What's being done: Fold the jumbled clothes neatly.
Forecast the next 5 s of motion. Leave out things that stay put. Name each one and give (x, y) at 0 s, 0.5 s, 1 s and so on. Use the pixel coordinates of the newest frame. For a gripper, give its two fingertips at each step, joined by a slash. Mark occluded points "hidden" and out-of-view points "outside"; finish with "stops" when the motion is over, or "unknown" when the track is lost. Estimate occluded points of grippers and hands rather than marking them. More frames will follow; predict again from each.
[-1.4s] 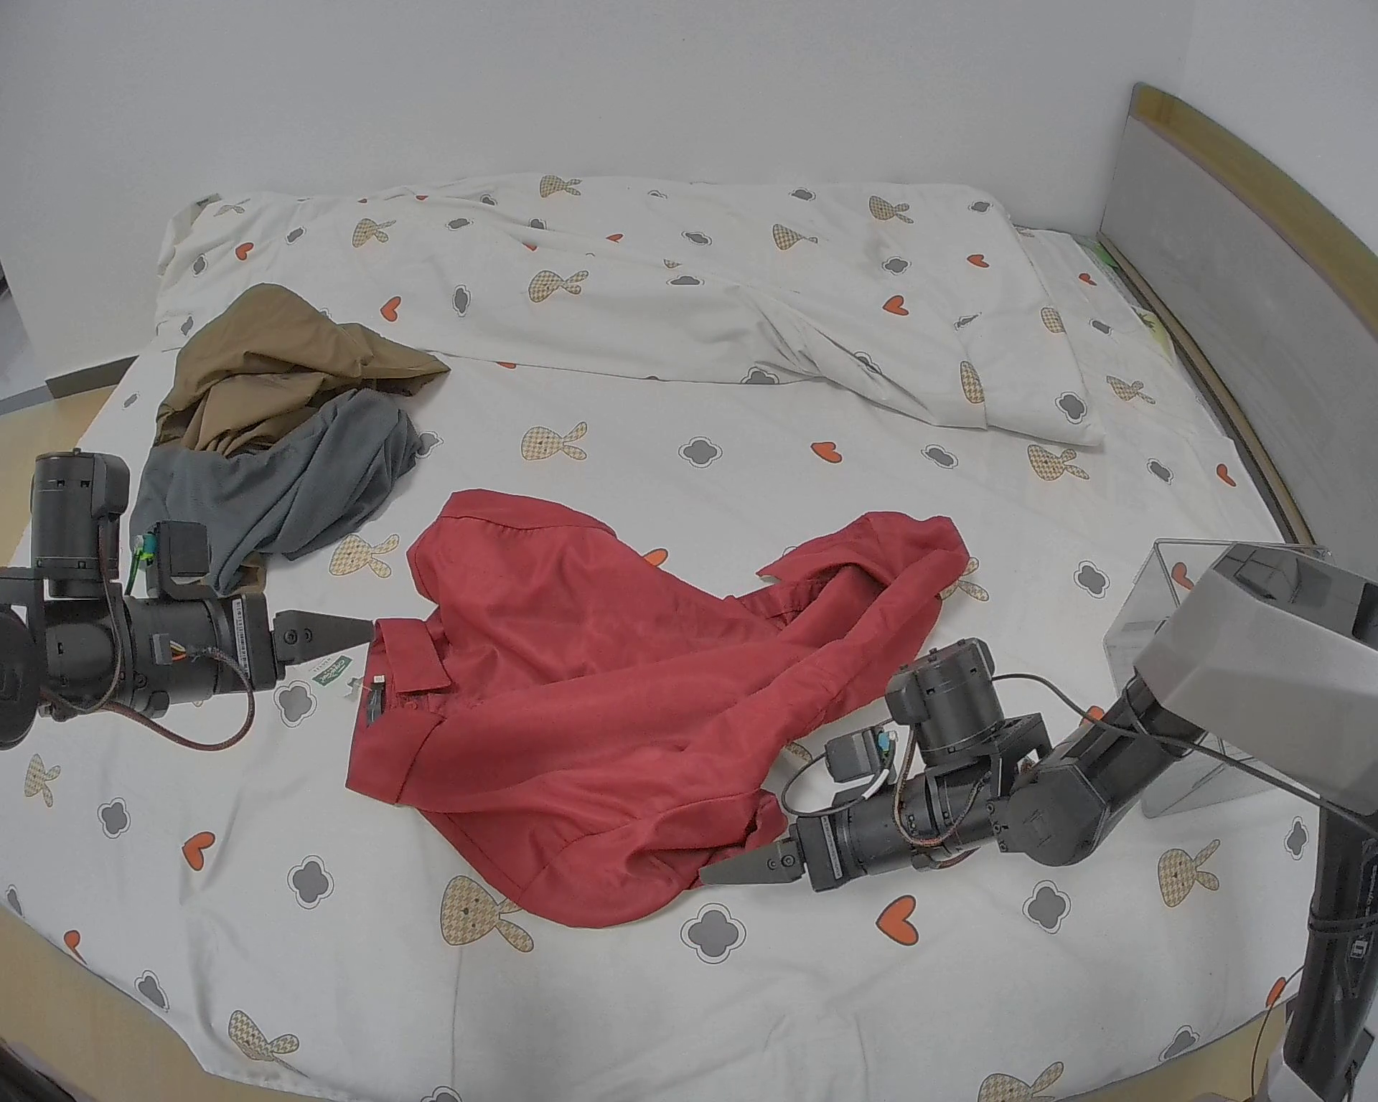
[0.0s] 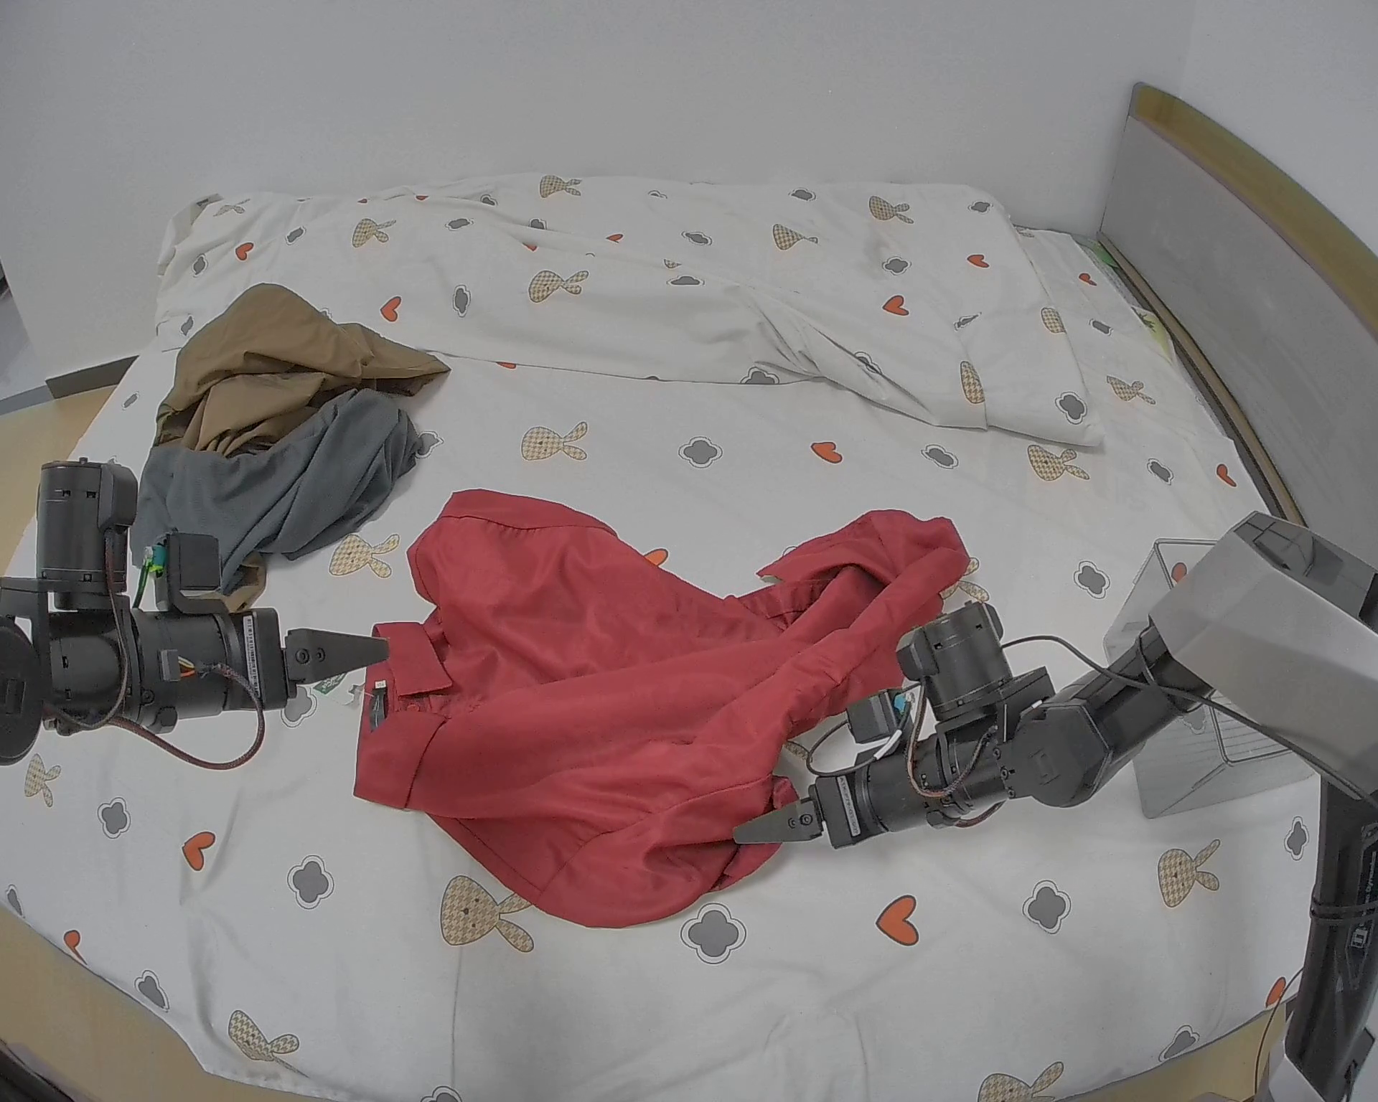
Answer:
red button-up shirt: (629, 691) (629, 691) (632, 711) (629, 732) (636, 743) (654, 751) stops
robot's left gripper: (308, 650)/(388, 642) (309, 652)/(389, 644) (314, 656)/(395, 650) (321, 664)/(403, 660) (329, 674)/(412, 670) (359, 714)/(442, 713) (383, 778)/(463, 783) (403, 824)/(480, 798) (420, 814)/(495, 789) (442, 788)/(471, 778) (434, 766)/(438, 765)
robot's right gripper: (738, 822)/(809, 801) (757, 815)/(770, 811) (743, 861)/(754, 863) (713, 851)/(728, 859) (590, 919)/(760, 973) (776, 784)/(876, 818) (875, 762)/(943, 795) (891, 764)/(958, 797) (898, 758)/(964, 792) (900, 759)/(966, 793) (909, 755)/(974, 790)

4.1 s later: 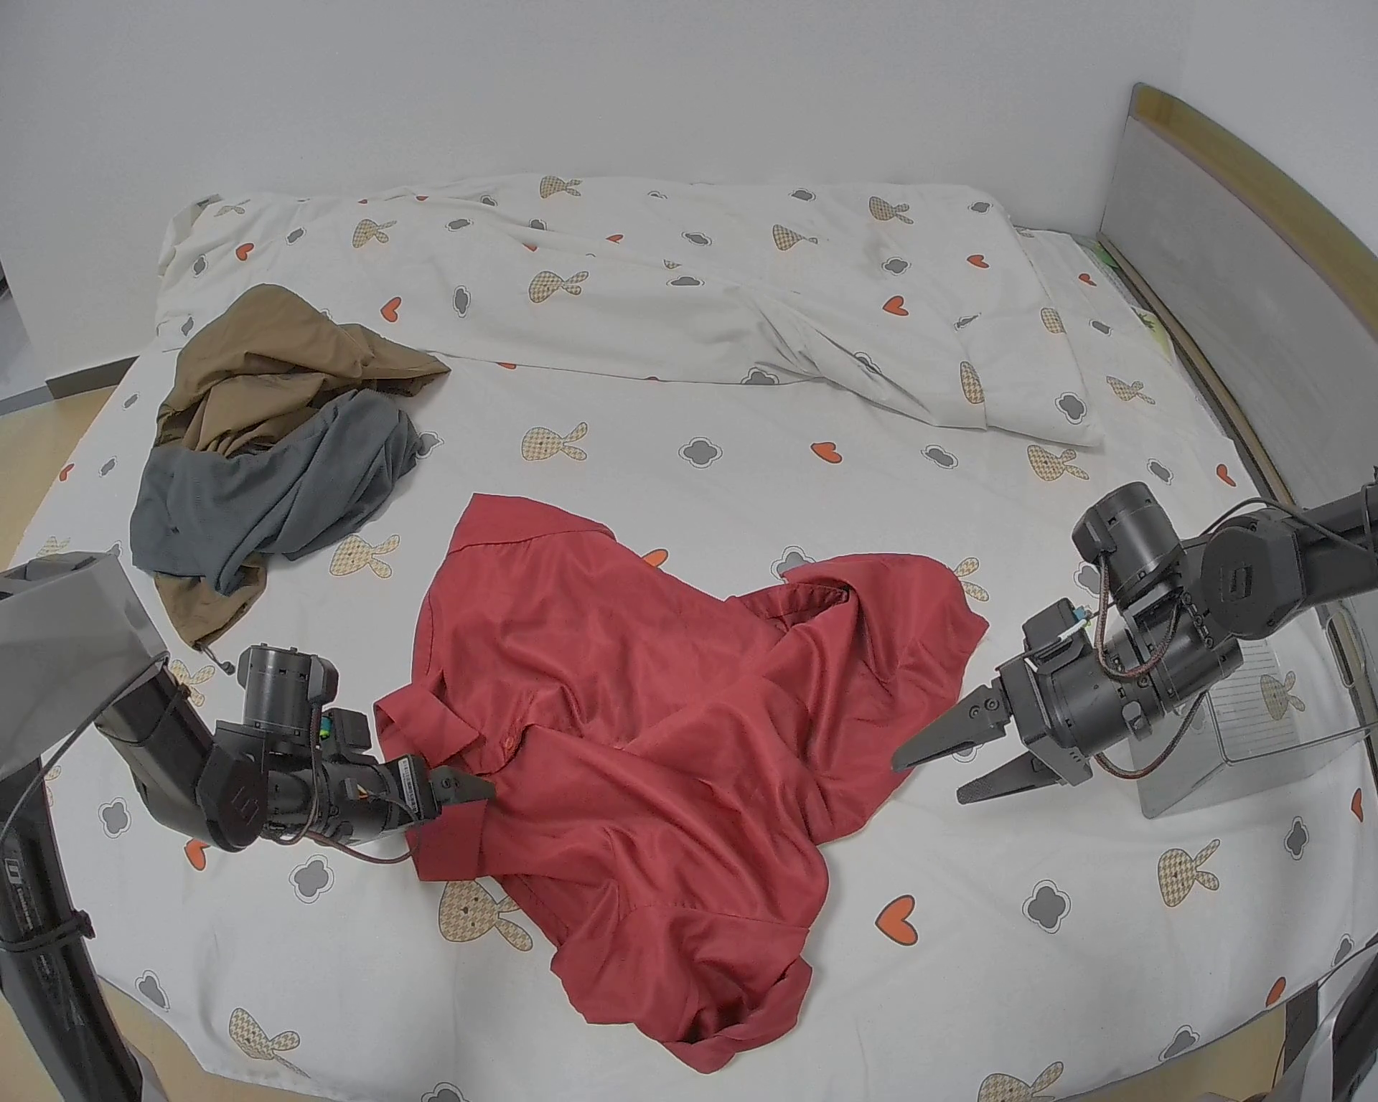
red button-up shirt: (659, 753) (663, 753) (658, 753) (627, 745) (619, 742) (617, 741) (616, 740) (617, 740) (618, 740) (628, 747) (645, 751)
robot's left gripper: (422, 809)/(496, 783) (453, 787)/(458, 785) (413, 752)/(416, 750) (330, 695)/(333, 693) (279, 681)/(283, 679) (250, 716)/(321, 676) (359, 731)/(437, 709) (405, 764)/(483, 759) (417, 797)/(498, 794) (429, 823)/(515, 819) (420, 856)/(509, 852)
robot's right gripper: (899, 757)/(965, 791) (901, 759)/(966, 793) (913, 753)/(977, 789) (937, 655)/(1000, 690) (920, 648)/(983, 683) (933, 639)/(995, 675) (928, 606)/(987, 641) (927, 612)/(986, 642) (944, 627)/(947, 629) (991, 656)/(995, 658) (1061, 681)/(1064, 683)

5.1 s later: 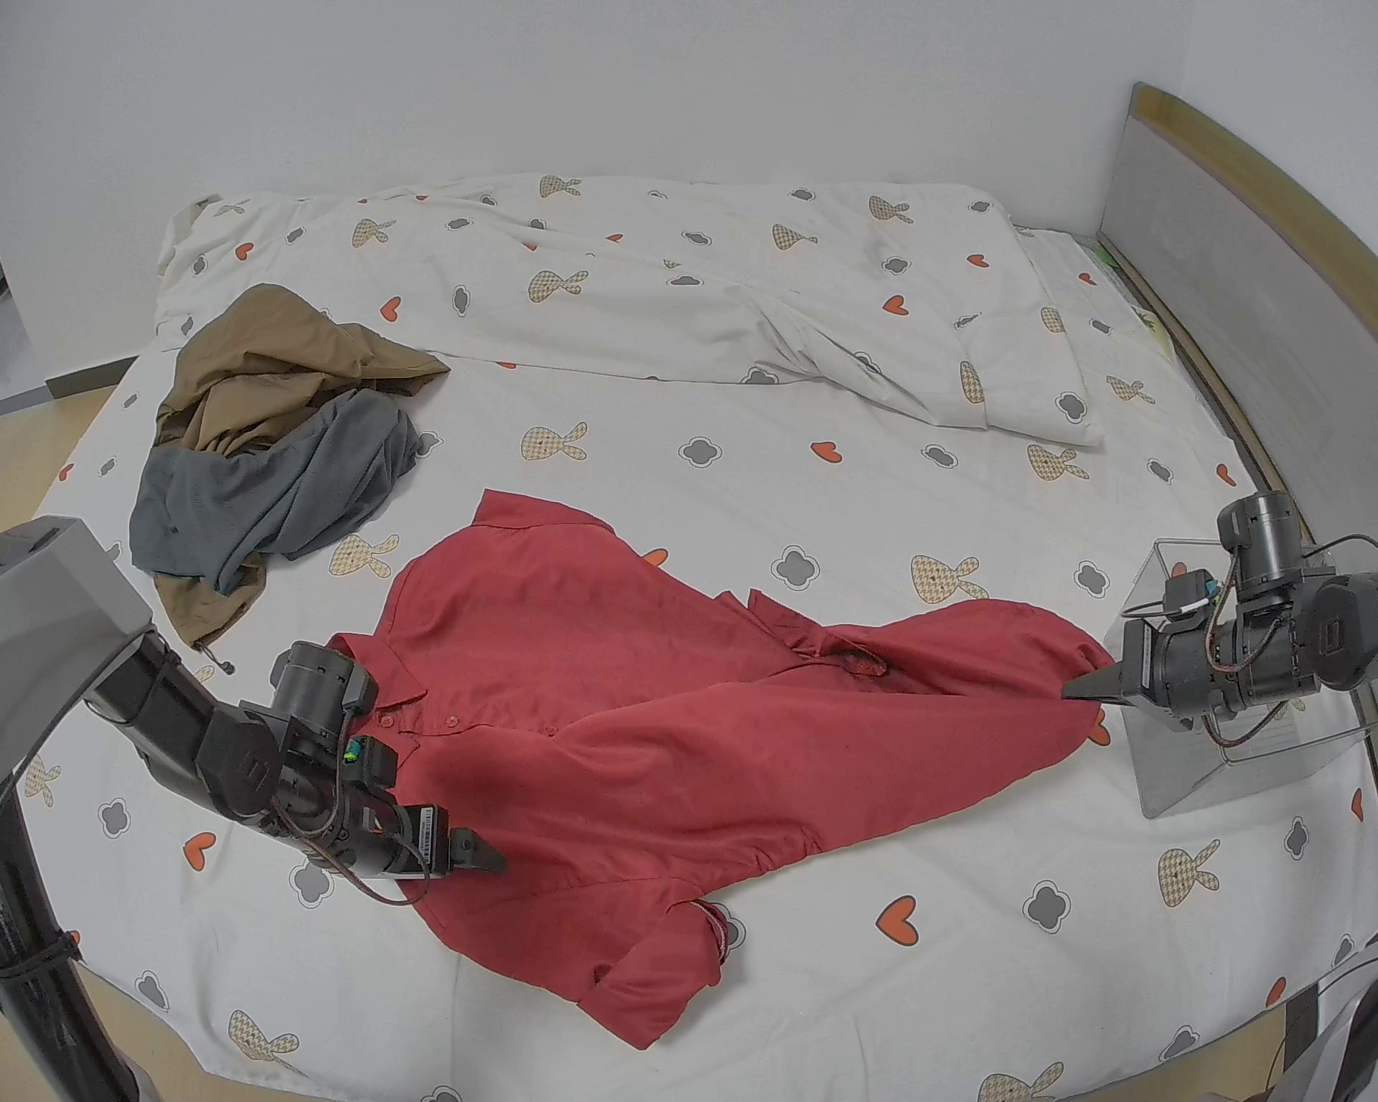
red button-up shirt: (648, 751) (657, 758) (644, 760) (644, 760) (643, 761) (642, 762) (624, 792) (624, 805) stops
robot's left gripper: (417, 864)/(507, 860) (414, 866)/(504, 869) (435, 860)/(522, 871) (534, 878)/(638, 953) (613, 926)/(681, 982) (587, 952)/(592, 956) (447, 1081)/(452, 1087) (408, 1052)/outside (455, 926)/(540, 1011) (446, 834)/(516, 852) (455, 847)/(524, 858)
robot's right gripper: (1070, 683)/(1073, 685) (1093, 729)/(1096, 731) (1053, 756)/(1113, 780) (1066, 735)/(1122, 753) (1068, 743)/(1123, 760) (1069, 747)/(1124, 763) (1059, 757)/(1115, 771) (1050, 763)/(1107, 775) (974, 724)/(1037, 742) (875, 671)/(944, 694) (877, 710)/(903, 717)

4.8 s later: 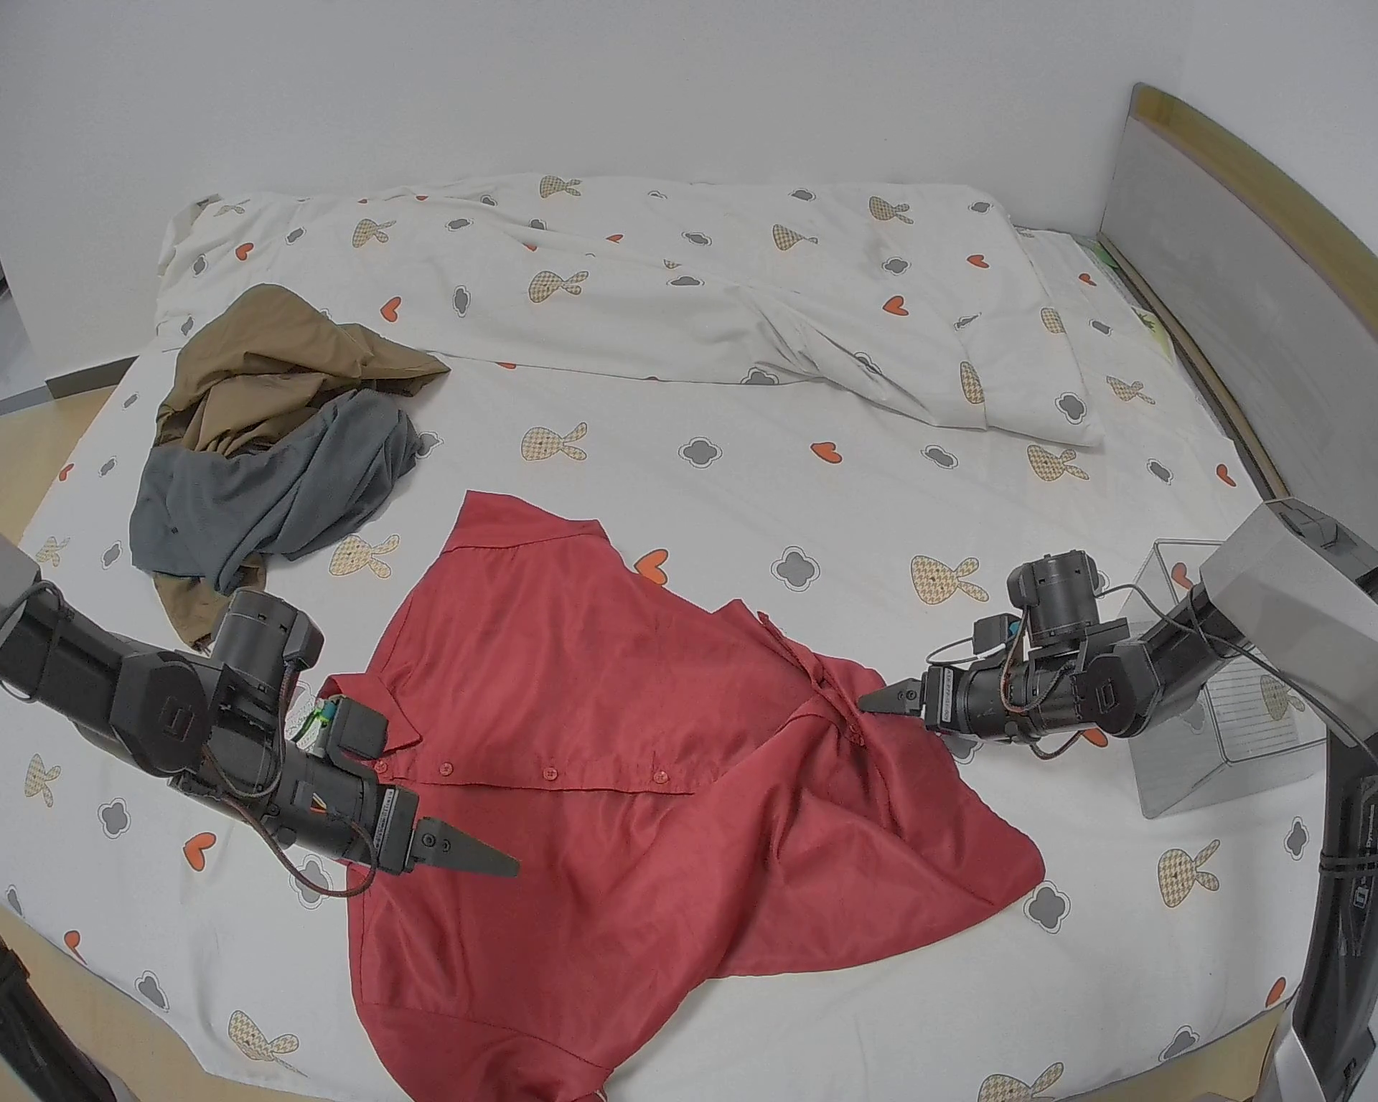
red button-up shirt: (624, 805) (637, 805) (645, 805) stops
robot's left gripper: (448, 846)/(517, 860) (448, 845)/(525, 849) (445, 849)/(527, 842) stops
robot's right gripper: (861, 700)/(929, 717) (914, 686)/(918, 688) (985, 656)/(989, 659) (1007, 664)/(1047, 686) (966, 598)/(1025, 631) (845, 611)/(914, 634) (826, 617)/(890, 632) (887, 634)/(892, 636) (994, 713)/(999, 714) (1010, 772)/(1016, 773) (958, 643)/(1034, 669)

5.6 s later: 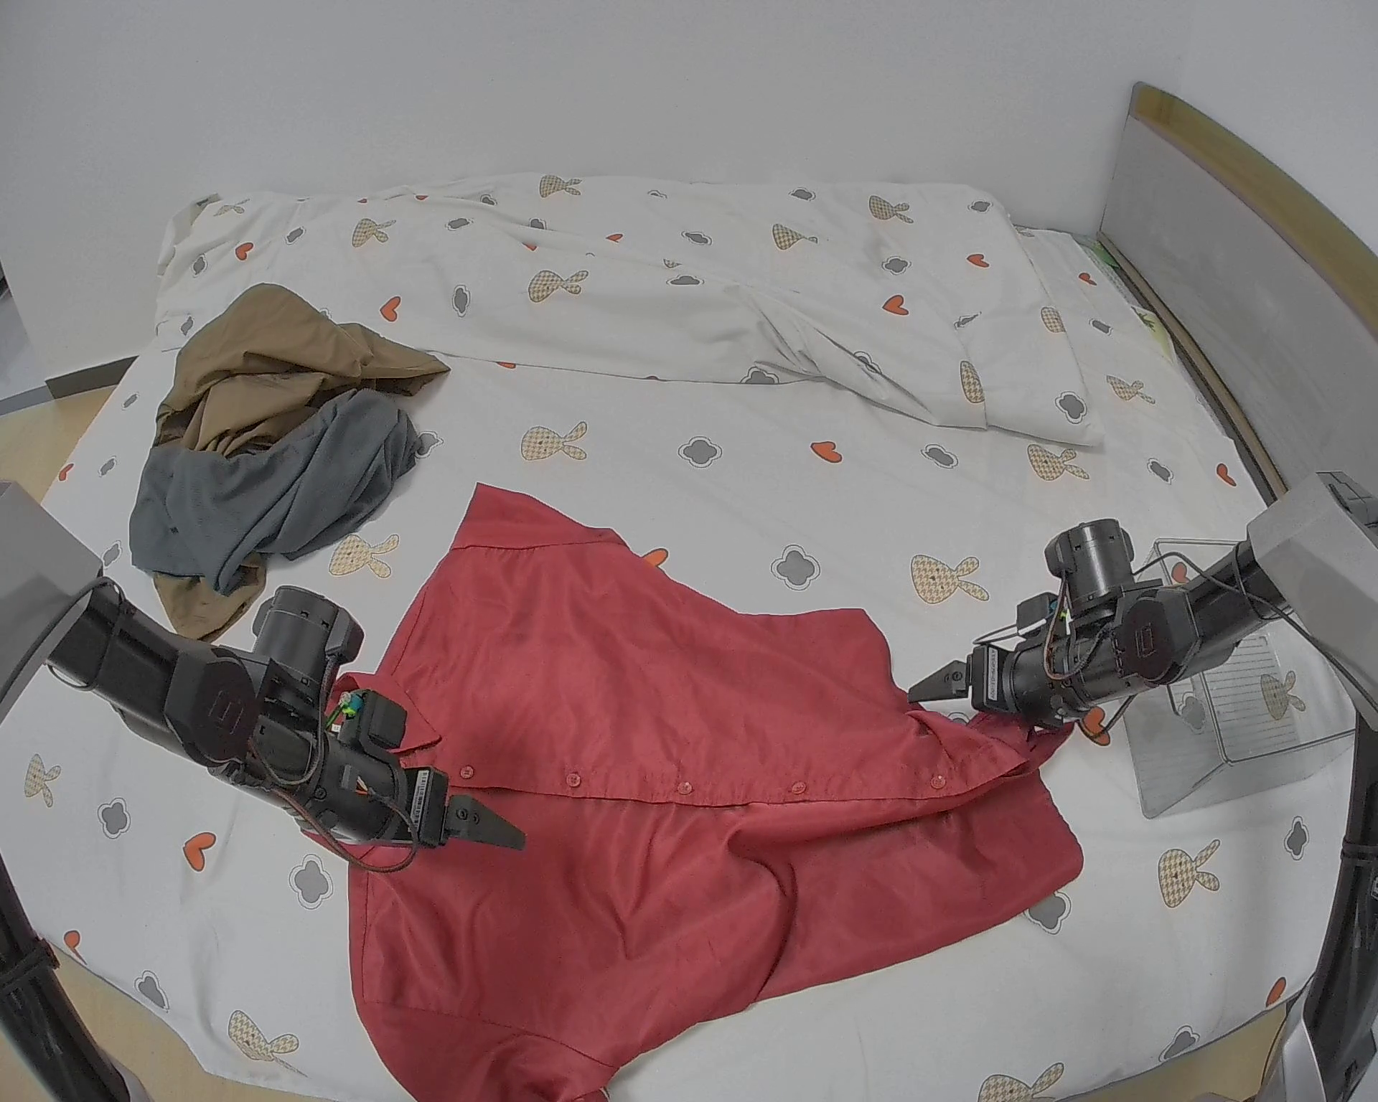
robot's left gripper: (443, 833)/(525, 834) (443, 836)/(526, 837) (443, 836)/(526, 837) (443, 837)/(526, 838) (443, 836)/(526, 837) (444, 836)/(526, 837) (444, 837)/(525, 835) (408, 836)/(486, 827) (363, 778)/(428, 757) (351, 682)/(411, 670) (354, 675)/(412, 679)
robot's right gripper: (913, 686)/(984, 707) (953, 673)/(960, 677) (975, 613)/(978, 615) (934, 663)/(977, 674) (900, 698)/(969, 710) (943, 689)/(947, 690) (989, 615)/(993, 617) (992, 646)/(996, 648) (980, 652)/(984, 654) (970, 655)/(974, 656) (969, 659)/(973, 660)

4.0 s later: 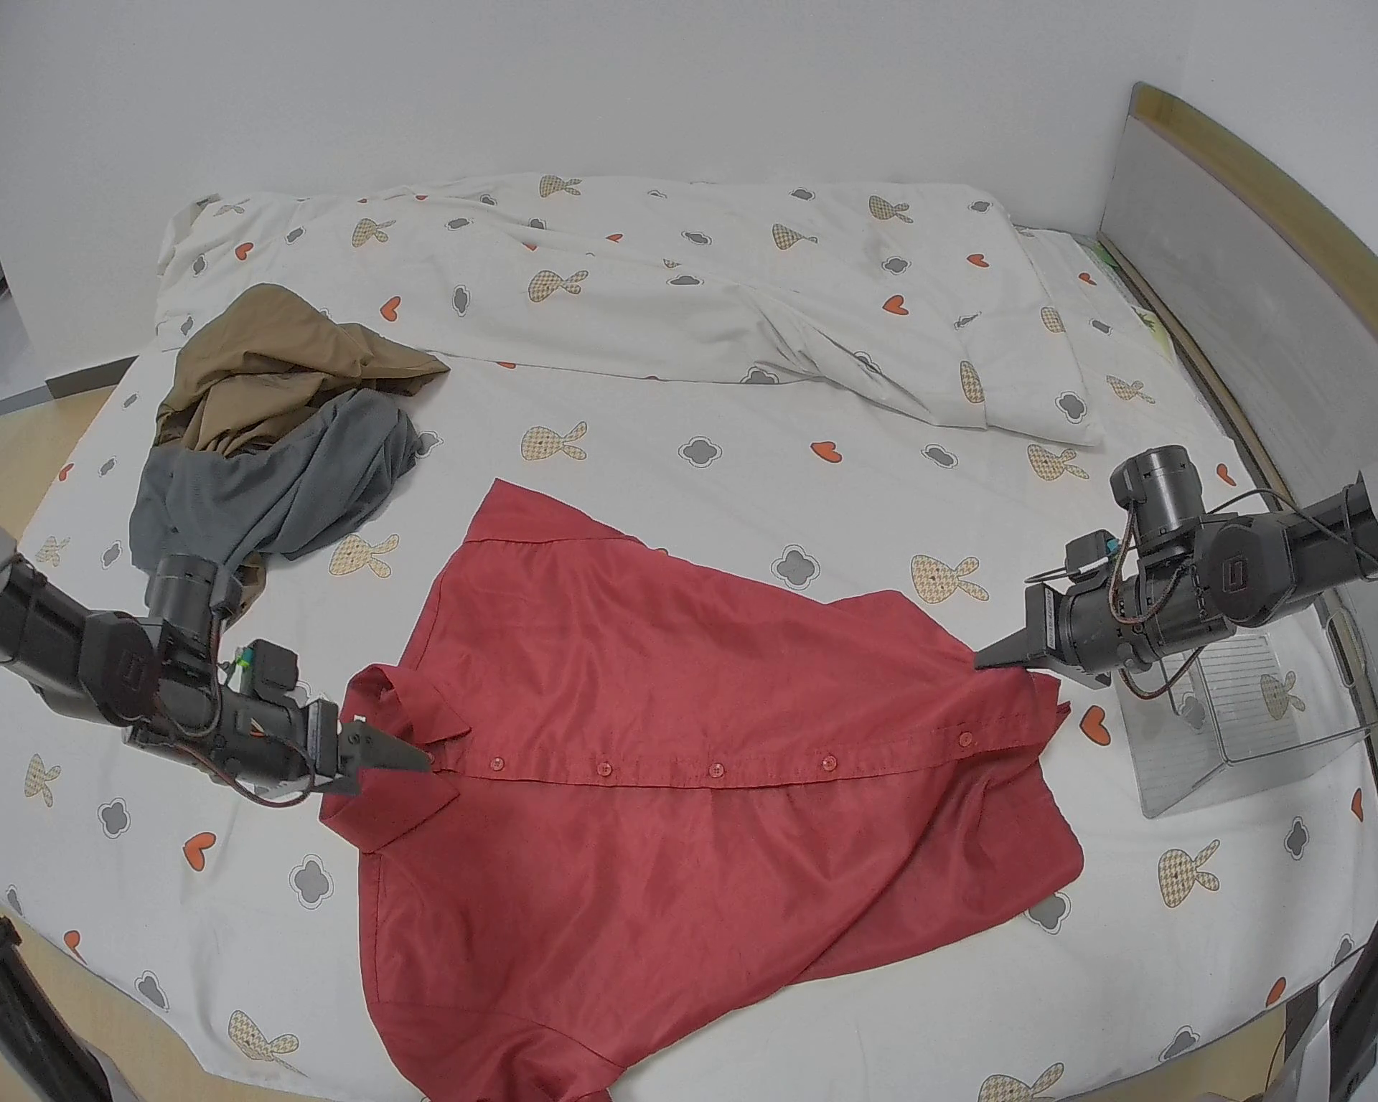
red button-up shirt: (672, 788) (671, 788) (670, 789) (670, 790) (664, 790) (658, 790) (651, 791) (644, 792) stops
robot's left gripper: (363, 778)/(428, 757) (351, 682)/(411, 670) (354, 675)/(412, 679) (334, 668)/(392, 671) (386, 702)/(445, 709) (400, 709)/(403, 709) (357, 702)/(360, 702) stops
robot's right gripper: (980, 652)/(984, 654) (970, 655)/(974, 656) (969, 659)/(973, 660) (969, 660)/(974, 662) (969, 660)/(973, 661) (968, 664)/(972, 666) (952, 653)/(974, 662) (939, 617)/(1005, 649) (927, 718)/(997, 748) (900, 816)/(980, 829) (926, 619)/(1003, 650)

